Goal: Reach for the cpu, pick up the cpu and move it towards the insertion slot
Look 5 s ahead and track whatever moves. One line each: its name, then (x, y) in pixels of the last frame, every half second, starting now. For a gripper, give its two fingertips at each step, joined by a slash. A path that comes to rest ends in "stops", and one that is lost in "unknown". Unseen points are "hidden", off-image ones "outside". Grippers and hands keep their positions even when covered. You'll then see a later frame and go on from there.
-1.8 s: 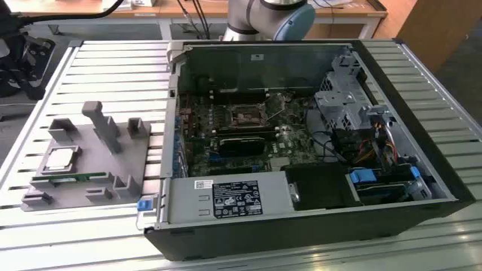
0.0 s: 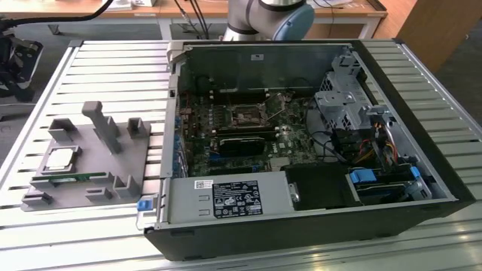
gripper: (31, 95)/(31, 95) (25, 96)/(25, 96) (18, 98)/(17, 98) (14, 101)/(13, 101) (24, 104)/(8, 105) (32, 107)/(6, 109) (40, 110)/(2, 112) (43, 114)/(4, 116) (46, 118)/(7, 120) (48, 121)/(10, 124) (51, 125)/(13, 127)

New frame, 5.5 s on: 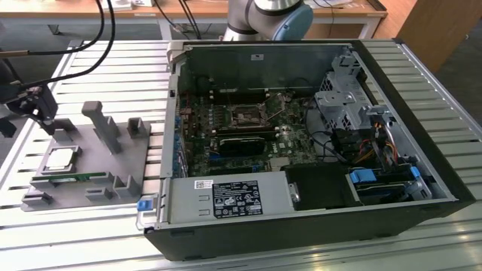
gripper: (53, 128)/(16, 131) (56, 132)/(19, 134) (58, 135)/(23, 137) (61, 138)/(26, 140) (63, 141)/(29, 143) (65, 143)/(31, 146) (68, 145)/(31, 148) (70, 147)/(33, 149) (71, 148)/(34, 151) (73, 151)/(37, 154) (75, 153)/(39, 156)

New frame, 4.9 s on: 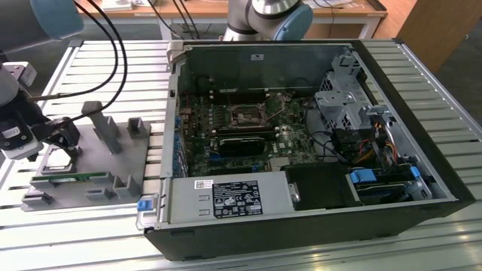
gripper: (75, 152)/(39, 155) (76, 154)/(41, 157) (75, 155)/(44, 158) (76, 156)/(45, 159) (76, 157)/(47, 159) (75, 157)/(49, 160) (74, 158)/(51, 160) (73, 156)/(49, 158) stops

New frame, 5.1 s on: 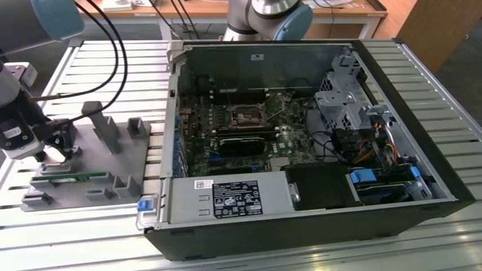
silver square CPU: (54, 154) (52, 152) (50, 151) (48, 149) (47, 148) (45, 147) (44, 146) (43, 144) (41, 143) (39, 140) (36, 138)
gripper: (71, 154)/(47, 156) (69, 152)/(45, 154) (67, 150)/(43, 152) (65, 148)/(41, 150) (64, 147)/(39, 149) (63, 146)/(38, 148) (63, 145)/(38, 147) (62, 144)/(37, 146) (61, 143)/(36, 145) (59, 140)/(33, 142) (56, 136)/(30, 138)

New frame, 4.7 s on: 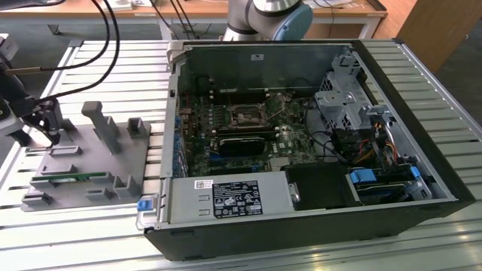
silver square CPU: (38, 139) (35, 137) (33, 134) (30, 131) (28, 128) (26, 126) (23, 123) (20, 121) (18, 119) (16, 116) (14, 114)
gripper: (58, 138)/(32, 140) (54, 135)/(28, 137) (52, 132)/(26, 134) (50, 129)/(23, 131) (48, 127)/(20, 129) (46, 124)/(18, 126) (44, 122)/(16, 124) (42, 119)/(13, 121) (39, 116)/(11, 118) (38, 114)/(9, 116) (36, 112)/(7, 114)

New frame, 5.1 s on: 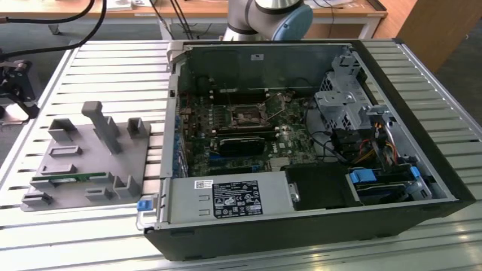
silver square CPU: (14, 114) (12, 111) (10, 109) (8, 106) (5, 103) (2, 99) (1, 95) (0, 93) hidden hidden hidden
gripper: (36, 112)/(6, 114) (34, 110)/(4, 112) (32, 108)/(3, 110) (30, 105)/outside (27, 101)/outside (23, 97)/outside (20, 94)/outside (17, 89)/outside (13, 85)/outside (10, 80)/outside (5, 75)/outside

